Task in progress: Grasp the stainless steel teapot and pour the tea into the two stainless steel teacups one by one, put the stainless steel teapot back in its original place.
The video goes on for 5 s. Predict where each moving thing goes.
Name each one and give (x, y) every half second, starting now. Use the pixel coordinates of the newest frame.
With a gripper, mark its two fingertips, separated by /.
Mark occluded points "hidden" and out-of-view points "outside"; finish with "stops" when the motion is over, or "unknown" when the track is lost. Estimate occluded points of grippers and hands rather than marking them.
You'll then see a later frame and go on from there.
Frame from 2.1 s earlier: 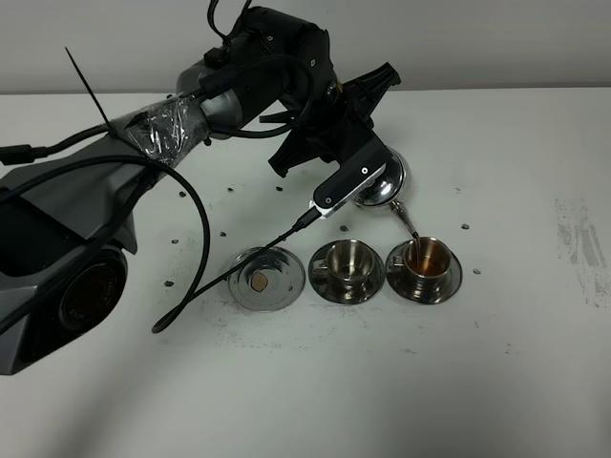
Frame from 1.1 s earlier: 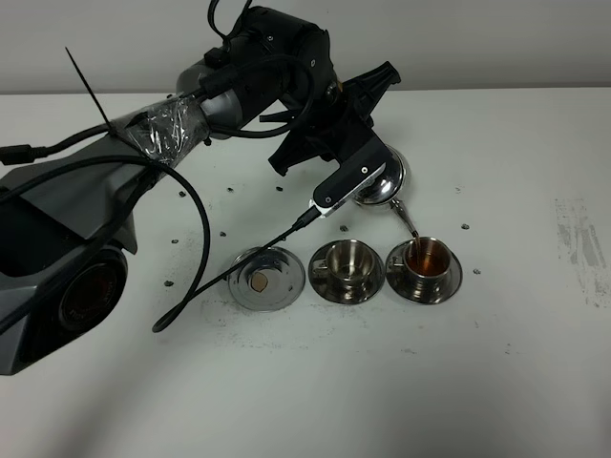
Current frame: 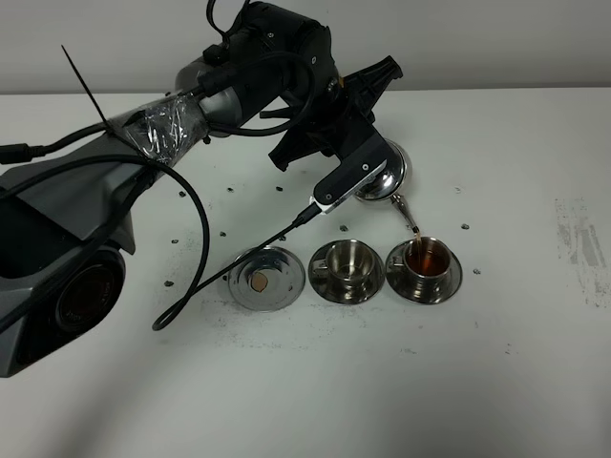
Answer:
stainless steel teapot: (378, 171) (379, 171) (380, 171) (381, 170) (381, 170) (382, 168) (383, 167) (385, 168) (394, 165) (377, 109) (358, 107)
black robot gripper: (352, 157)/(361, 149) (353, 157)/(362, 149) (354, 157)/(363, 149) (355, 157)/(363, 148) (355, 156)/(364, 148) (355, 155)/(364, 146) (356, 154)/(364, 145) (357, 155)/(365, 146) (362, 151)/(370, 142) (339, 112)/(340, 101) (320, 130)/(314, 120)

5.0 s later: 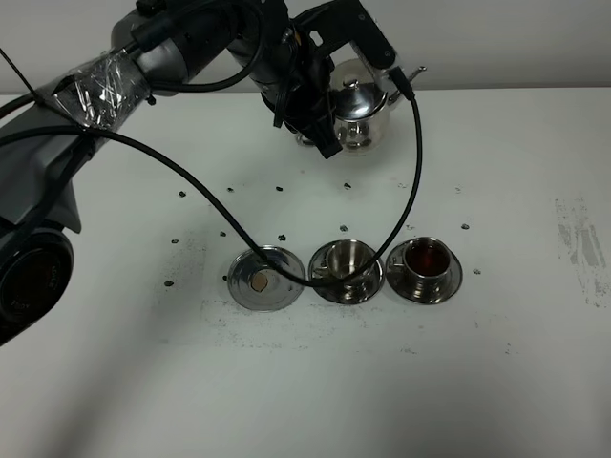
stainless steel teapot: (357, 108) (344, 141) (334, 167) (331, 169) (314, 168) (288, 182) (278, 180) (273, 186) (273, 187) (287, 190) (289, 193)
black robot gripper: (319, 132)/(312, 122) (313, 163)/(306, 154) (308, 187)/(300, 179) (300, 186)/(294, 177) (280, 175)/(278, 164) (249, 182)/(249, 171) (238, 177)/(242, 165) (237, 175)/(243, 164) (240, 174)/(248, 163) (255, 176)/(263, 166) (258, 177)/(266, 168)

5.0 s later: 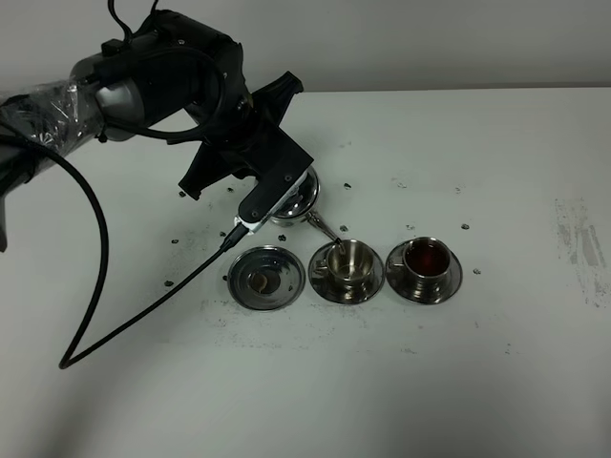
stainless steel teapot: (289, 193) (283, 191) (288, 192) (290, 189) (292, 186) (295, 185) stops
black robot gripper: (259, 177)/(266, 168) (254, 176)/(263, 166) (261, 176)/(269, 166) (264, 173)/(272, 163) (266, 170)/(275, 161) (269, 169)/(277, 160) (271, 169)/(279, 160) stops

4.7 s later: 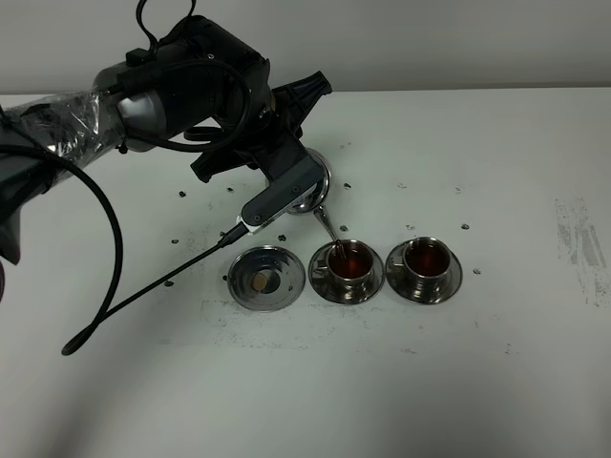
stainless steel teapot: (299, 183) (299, 183) (299, 182) (300, 187) (300, 161) (297, 169) (299, 179) (291, 165) (274, 158) (263, 184) (257, 217)
black robot gripper: (274, 167)/(283, 158) (274, 167)/(283, 158) (274, 166)/(283, 157) (272, 170)/(280, 161) (265, 162)/(267, 151) (264, 187)/(259, 177) (267, 201)/(260, 193) (260, 189)/(252, 181) (245, 192)/(236, 184) (238, 224)/(228, 217) (236, 255)/(225, 250)

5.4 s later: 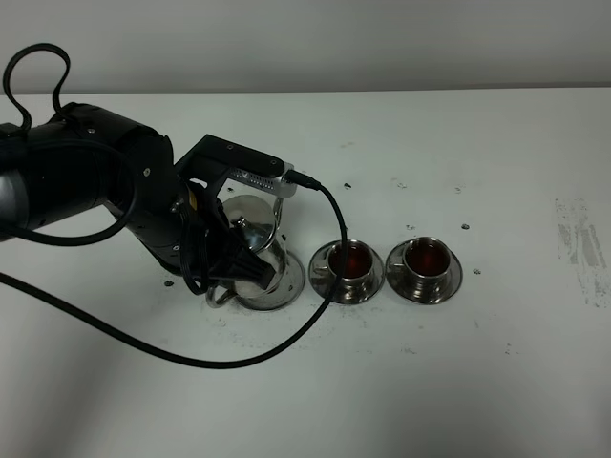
stainless steel teapot: (252, 245) (257, 248) (260, 252) (262, 256) (264, 258) stops
black robot gripper: (234, 283)/(222, 279) (241, 286)/(230, 282) (247, 289)/(235, 285) (250, 292)/(238, 288) (252, 294)/(241, 290) (256, 295)/(238, 290) (260, 295)/(231, 287) (264, 295)/(224, 285) (243, 289)/(194, 278) (185, 277)/(136, 263) (21, 243)/(10, 228)

